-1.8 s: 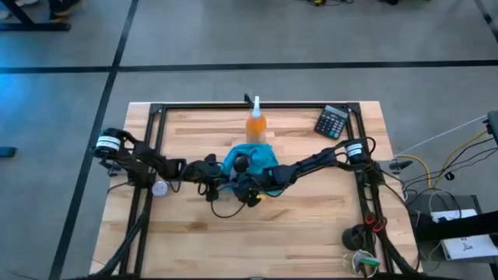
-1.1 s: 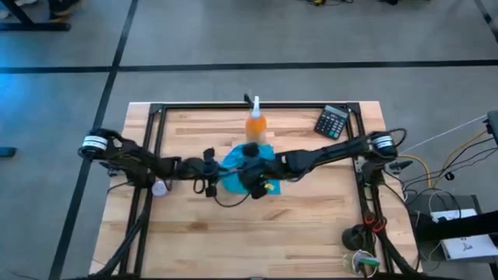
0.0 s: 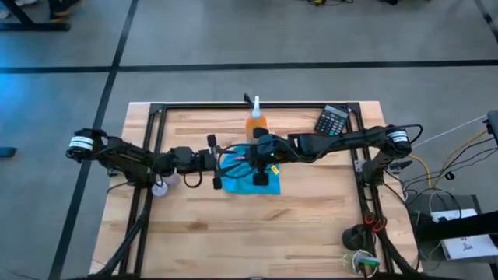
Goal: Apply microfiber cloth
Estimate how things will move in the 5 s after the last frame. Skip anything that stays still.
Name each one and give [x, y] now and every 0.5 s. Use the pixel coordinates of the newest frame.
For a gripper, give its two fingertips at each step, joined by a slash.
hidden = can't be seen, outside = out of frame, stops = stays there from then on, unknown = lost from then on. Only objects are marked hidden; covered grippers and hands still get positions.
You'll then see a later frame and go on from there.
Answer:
smartphone in pink case: [246, 161] [243, 165] [241, 169] [230, 178] [220, 186] [218, 186] [219, 184] [223, 183] [230, 183] stops
blue microfiber cloth: [251, 170] [251, 170] [251, 170] [251, 170] [251, 170] [251, 170] [252, 171] [249, 175] [241, 181] [237, 185] [239, 185]
left gripper: [240, 159]/[240, 163] [236, 162]/[236, 166] [233, 164]/[233, 168] [224, 169]/[224, 174] [215, 175]/[215, 180] [213, 175]/[213, 180] [215, 174]/[215, 179] [219, 172]/[219, 177] [225, 171]/[225, 175] stops
right gripper: [246, 159]/[246, 165] [251, 158]/[251, 166] [255, 156]/[257, 168] [261, 157]/[262, 171] [267, 155]/[266, 171] [263, 159]/[262, 170] [262, 161]/[261, 167] [253, 164]/[253, 167] [237, 167]/[238, 171] [228, 178]/[229, 182] [227, 175]/[228, 179]

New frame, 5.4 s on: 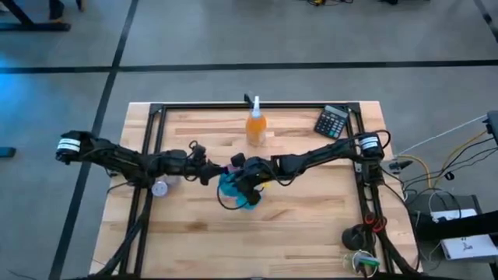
smartphone in pink case: [234, 182] [234, 184] [233, 187] [234, 187] [233, 182] hidden hidden hidden [233, 174] [231, 173] [230, 170]
blue microfiber cloth: [240, 190] [236, 182] [233, 174] [231, 170] [228, 167] [227, 167] [227, 168] [225, 167] [225, 168] [228, 176] [232, 180]
left gripper: [229, 169]/[229, 173] [228, 172]/[228, 177] [228, 176]/[227, 180] [228, 176]/[227, 180] [226, 170]/[226, 175] [225, 167]/[224, 171] [223, 165]/[223, 169] [219, 164]/[219, 168] [218, 164]/[218, 168] [219, 163]/[219, 167] [222, 160]/[222, 165]
right gripper: [230, 180]/[230, 184] [229, 172]/[230, 176] [229, 164]/[230, 168] [227, 169]/[228, 173] [231, 180]/[231, 183] [231, 186]/[232, 189] [231, 186]/[232, 189] [235, 180]/[236, 184] [239, 177]/[240, 181] [243, 184]/[244, 188] [243, 188]/[243, 192]

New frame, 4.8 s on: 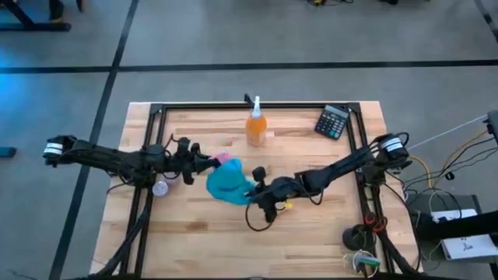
smartphone in pink case: [229, 171] [233, 169] [235, 161] [237, 167] [247, 175] [256, 161] [259, 163] [260, 168] hidden hidden hidden
blue microfiber cloth: [230, 183] [234, 177] [242, 167] [265, 162] [270, 167] [271, 166] [272, 160] [271, 156] [263, 162] stops
left gripper: [219, 161]/[220, 165] [225, 159]/[226, 164] [227, 159]/[228, 163] [229, 166]/[229, 169] [241, 175]/[241, 179] [252, 168]/[254, 172] [255, 172]/[257, 176] [255, 179]/[257, 183] [252, 181]/[254, 185] [250, 183]/[252, 187] [248, 185]/[250, 188]
right gripper: [245, 193]/[246, 196] [239, 181]/[240, 185] [248, 165]/[247, 169] [270, 157]/[270, 161] [272, 159]/[272, 163] [270, 163]/[271, 166] [272, 154]/[273, 157] [272, 147]/[272, 151] [259, 163]/[259, 167] [253, 170]/[253, 174] [258, 164]/[258, 168]

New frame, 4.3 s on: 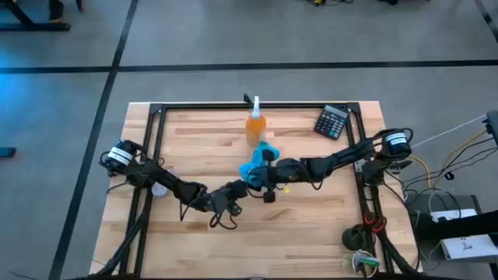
smartphone in pink case: hidden hidden hidden [251, 175] [251, 175] [253, 167] [252, 162] [245, 164] [240, 171] [224, 161] [200, 138]
blue microfiber cloth: [258, 165] [261, 163] [265, 161] [268, 159] [266, 163] [264, 165] [256, 166] [272, 185] [280, 186] [274, 184] [267, 188]
left gripper: [251, 182]/[252, 186] [249, 184]/[251, 187] [247, 186]/[249, 189] [246, 187]/[248, 191] [245, 187]/[247, 191] [249, 177]/[251, 180] [248, 172]/[251, 176] [242, 173]/[244, 177] [237, 180]/[238, 184] [222, 170]/[224, 173] [200, 148]/[202, 151]
right gripper: [251, 173]/[251, 177] [256, 167]/[256, 171] [261, 161]/[261, 165] [267, 155]/[266, 159] [265, 156]/[264, 159] [261, 163]/[260, 167] [258, 180]/[258, 184] [278, 186]/[278, 189] [282, 177]/[282, 181] [267, 177]/[267, 180] [251, 184]/[251, 188]

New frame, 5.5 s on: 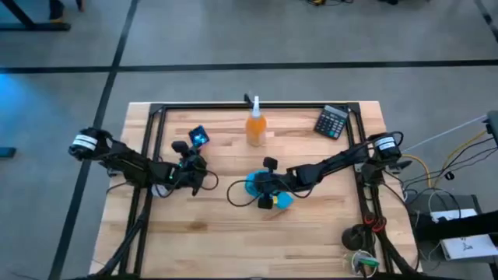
smartphone in pink case: [199, 137] [230, 167] [249, 177] [256, 181] stops
blue microfiber cloth: [268, 188] [275, 189] [283, 183] [314, 172] [320, 174] [321, 175] stops
left gripper: [198, 145]/[201, 149] [223, 170]/[225, 174] [243, 184]/[244, 188] [249, 185]/[250, 189] [249, 186]/[250, 190] [246, 187]/[247, 192] [243, 183]/[242, 191] [241, 179]/[238, 190] [234, 173]/[230, 187] [210, 161]/[208, 176] [206, 159]/[209, 168]
right gripper: [252, 183]/[252, 187] [269, 186]/[269, 190] [294, 173]/[293, 177] [318, 166]/[317, 169] [322, 168]/[321, 172] [321, 169]/[320, 173] [318, 168]/[319, 174] [315, 167]/[318, 175] [313, 166]/[317, 176] [314, 165]/[316, 175] [307, 174]/[307, 180]

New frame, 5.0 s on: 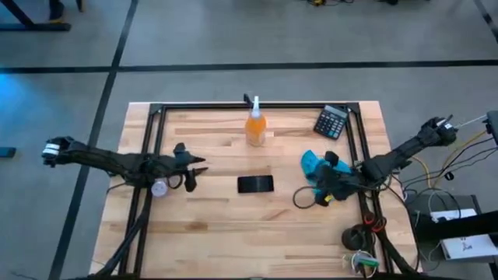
left gripper: [206, 159]/[209, 168] [204, 156]/[207, 164] [203, 152]/[205, 160] [201, 149]/[203, 156] [199, 146]/[200, 149] [200, 155]/[200, 157] [200, 159]/[200, 161] [199, 156]/[199, 158] [199, 155]/[199, 157] [202, 157]/[202, 159] [202, 158]/[202, 159]
right gripper: [307, 174]/[307, 180] [311, 170]/[311, 176] [315, 166]/[315, 171] [318, 162]/[319, 166] [313, 165]/[313, 168] stops

